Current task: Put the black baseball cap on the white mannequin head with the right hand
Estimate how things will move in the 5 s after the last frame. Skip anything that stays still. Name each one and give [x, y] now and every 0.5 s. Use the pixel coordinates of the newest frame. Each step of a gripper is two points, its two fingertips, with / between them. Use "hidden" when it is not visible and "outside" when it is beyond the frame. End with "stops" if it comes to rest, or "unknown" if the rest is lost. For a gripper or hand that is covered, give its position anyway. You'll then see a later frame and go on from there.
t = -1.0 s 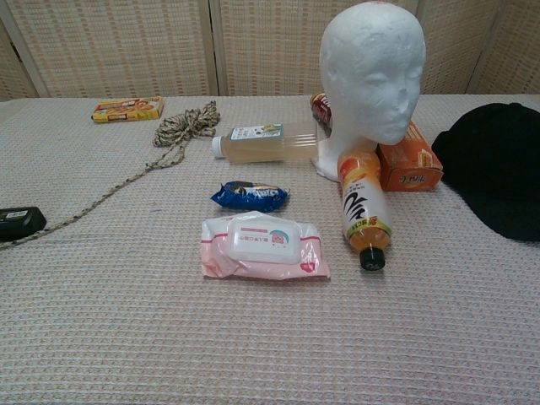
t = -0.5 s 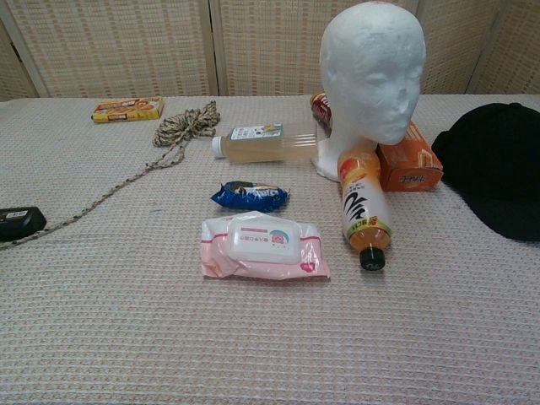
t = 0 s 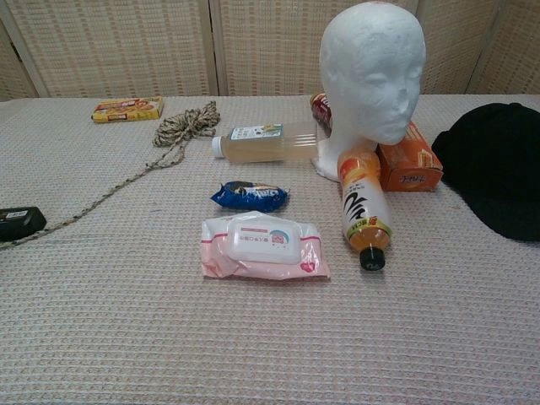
black baseball cap: [505, 167] [505, 167] [505, 167] [504, 167] [499, 157] [496, 133] [499, 106] [487, 70] [444, 15] [382, 6] [393, 26]
black robot gripper: outside outside outside outside outside outside outside outside outside [440, 18]/[443, 10] [457, 62]/[462, 49]

